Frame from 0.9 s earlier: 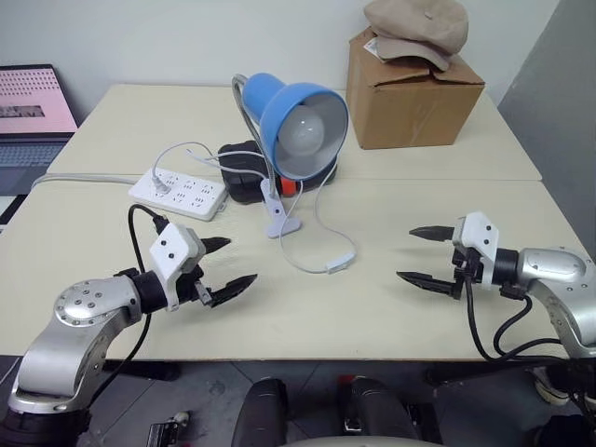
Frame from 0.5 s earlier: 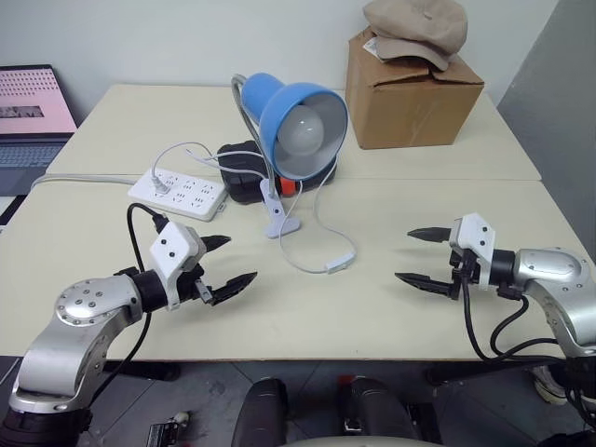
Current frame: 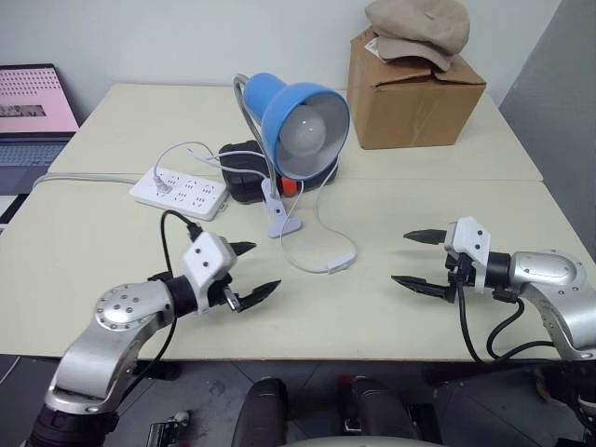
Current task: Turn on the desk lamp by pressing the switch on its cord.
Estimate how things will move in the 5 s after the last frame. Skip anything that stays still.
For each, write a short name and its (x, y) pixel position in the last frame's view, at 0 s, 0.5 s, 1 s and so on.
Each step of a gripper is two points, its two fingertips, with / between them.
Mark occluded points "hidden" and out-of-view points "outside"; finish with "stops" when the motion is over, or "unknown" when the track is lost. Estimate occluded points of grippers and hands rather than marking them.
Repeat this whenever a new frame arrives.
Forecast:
white inline cord switch: (341, 263) (341, 263) (342, 261) (343, 260) (344, 259) (336, 261) (335, 261) (335, 263) (334, 260) (327, 255) (321, 250)
left gripper: (257, 245)/(281, 280) (317, 244)/(334, 282) (323, 249)/(336, 276) (330, 254)/(339, 271) (335, 257)/(340, 268) (327, 258)/(332, 271) (326, 259)/(330, 272) (326, 259)/(330, 272) (324, 256)/(329, 271) (317, 248)/(322, 272) (310, 240)/(315, 273)
right gripper: (403, 236)/(390, 276) (408, 255)/(397, 298) (409, 253)/(396, 296) (410, 250)/(395, 294) (394, 244)/(381, 290) (341, 244)/(337, 290) (337, 250)/(336, 284) (336, 255)/(337, 272) (334, 248)/(333, 277) (355, 247)/(347, 282) (376, 246)/(361, 287)

